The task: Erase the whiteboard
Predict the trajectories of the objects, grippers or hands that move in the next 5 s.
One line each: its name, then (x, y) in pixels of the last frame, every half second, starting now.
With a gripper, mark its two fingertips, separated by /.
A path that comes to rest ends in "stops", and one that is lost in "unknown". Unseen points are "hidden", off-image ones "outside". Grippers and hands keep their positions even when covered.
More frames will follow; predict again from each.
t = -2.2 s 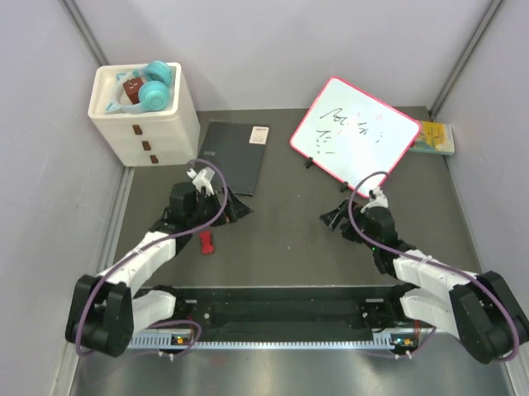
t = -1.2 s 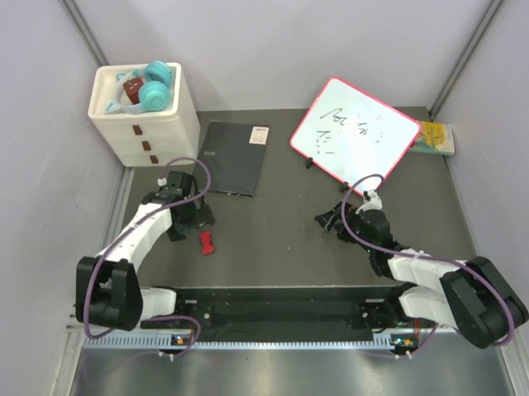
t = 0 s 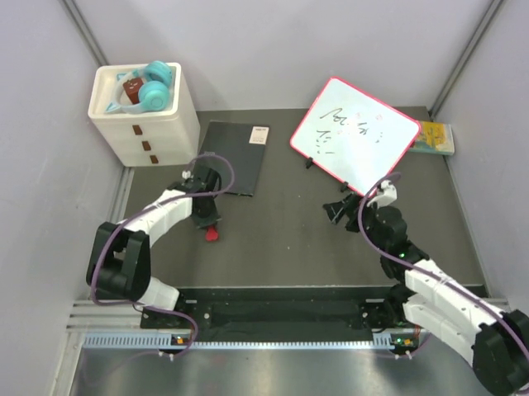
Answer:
red eraser: (211, 231) (250, 189) (279, 166) (302, 150) (307, 143) (310, 137) (311, 133) (331, 145) (338, 148) (322, 143) (333, 159)
red-framed whiteboard: (355, 136) (355, 136) (355, 136) (355, 136) (356, 138) (357, 143) (359, 150) (359, 151) (361, 157) stops
robot's left gripper: (211, 227)/(213, 226) (249, 180)/(251, 179) (293, 153)/(295, 152) (305, 144)/(307, 143) (307, 139)/(309, 138) (307, 136)/(310, 135) (310, 128)/(312, 127) (338, 147)/(340, 148) (339, 147)/(341, 149) (320, 142)/(322, 143) (338, 161)/(339, 164)
robot's right gripper: (326, 204)/(346, 209) (376, 188)/(393, 200) (365, 186)/(376, 195) (362, 180)/(367, 185) (361, 181)/(361, 181) (355, 190)/(355, 190) (350, 201)/(350, 201) (349, 201)/(349, 201) (346, 207)/(346, 208) stops

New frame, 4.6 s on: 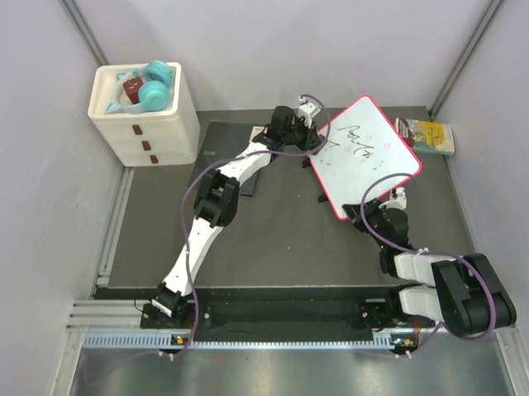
red eraser: (320, 143) (335, 162) (331, 143) (335, 133) (344, 134) (356, 146) (383, 171) (385, 155) (382, 142) (363, 142) (368, 151)
robot's left gripper: (321, 142)/(324, 144) (341, 163)/(342, 166) (335, 142)/(337, 143) (336, 129)/(339, 130) (345, 130)/(347, 131) (330, 141)/(332, 142) (390, 178)/(390, 181) (390, 148)/(392, 151) (385, 142)/(387, 145) (347, 133)/(349, 135) (380, 160)/(381, 164)

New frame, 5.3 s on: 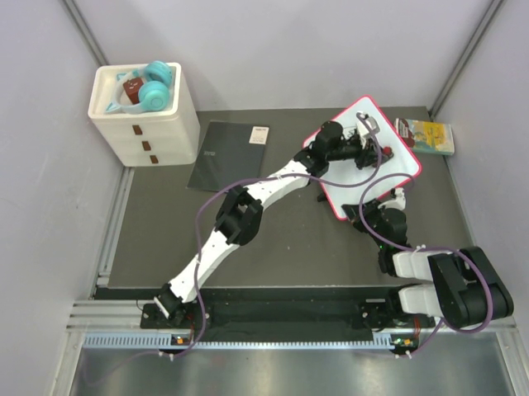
red eraser: (384, 156) (343, 137) (353, 145) (359, 136) (380, 143) (368, 130) (362, 131) (375, 137) (327, 125) (335, 125) (344, 127)
robot's left gripper: (384, 153)/(385, 156) (344, 135)/(346, 137) (356, 143)/(358, 145) (358, 132)/(361, 134) (393, 141)/(395, 144) (359, 123)/(362, 125) (371, 131)/(373, 134) (377, 135)/(380, 137) (327, 121)/(330, 122) (339, 125)/(342, 127) (345, 125)/(348, 127)

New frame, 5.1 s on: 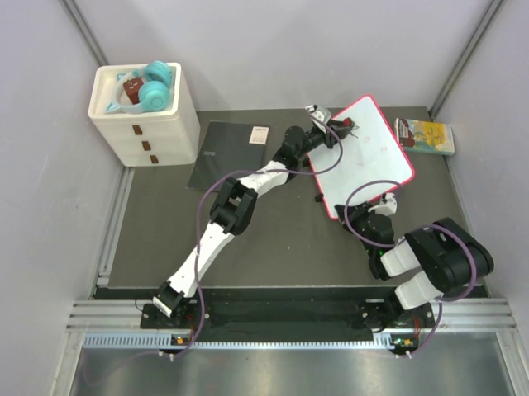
red eraser: (346, 127) (355, 124) (355, 124) (336, 118) (352, 124) (349, 125) (355, 139) (373, 138) (383, 146) (386, 143) (375, 136)
robot's left gripper: (347, 124)/(350, 127) (366, 125)/(368, 128) (353, 118)/(356, 120) (336, 114)/(339, 116) (351, 118)/(354, 120) (351, 124)/(353, 126) (359, 141)/(360, 145) (378, 134)/(379, 138) (387, 144)/(388, 148) (390, 136)/(391, 140) (381, 135)/(383, 139)

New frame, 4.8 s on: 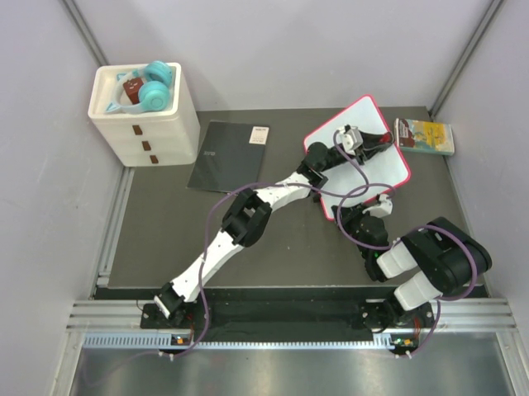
red eraser: (384, 141) (357, 129) (378, 142) (388, 143) (367, 132) (371, 144) (382, 138) (358, 125) (366, 130) (356, 125) (334, 119)
robot's left gripper: (387, 137)/(388, 141) (356, 124)/(358, 127) (376, 137)/(378, 141) (397, 141)/(398, 145) (362, 124)/(365, 127) (373, 140)/(375, 144) (385, 136)/(387, 139) (355, 120)/(357, 123) (369, 130)/(371, 133) (357, 121)/(360, 123) (333, 115)/(336, 117)

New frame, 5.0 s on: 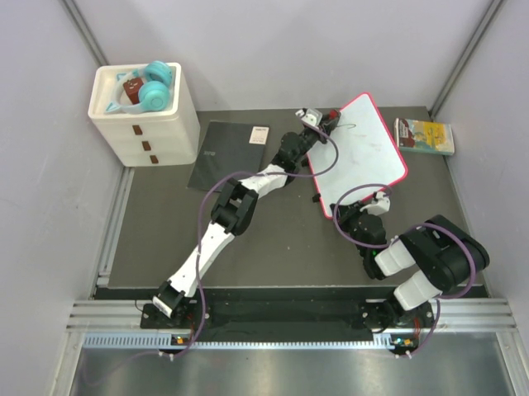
red eraser: (332, 119) (344, 118) (361, 120) (342, 118) (329, 120) (344, 116) (330, 118) (335, 119) (353, 119) (353, 118) (339, 117)
robot's left gripper: (333, 115)/(336, 117) (346, 114)/(349, 116) (361, 115)/(364, 118) (343, 115)/(345, 117) (328, 117)/(331, 120) (346, 110)/(348, 112) (329, 115)/(332, 117) (337, 113)/(340, 115) (352, 113)/(354, 116) (356, 113)/(359, 116) (334, 112)/(337, 115)

